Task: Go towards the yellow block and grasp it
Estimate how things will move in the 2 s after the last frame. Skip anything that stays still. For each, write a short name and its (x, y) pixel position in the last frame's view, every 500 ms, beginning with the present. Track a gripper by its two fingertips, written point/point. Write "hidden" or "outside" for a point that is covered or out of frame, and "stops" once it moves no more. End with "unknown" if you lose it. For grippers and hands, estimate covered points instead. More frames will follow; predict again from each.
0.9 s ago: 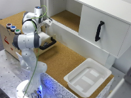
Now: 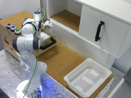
gripper: (40, 33)/(40, 38) (39, 34)/(39, 39) (37, 34)/(37, 40) (37, 35)/(38, 40) (38, 37)/(38, 39)

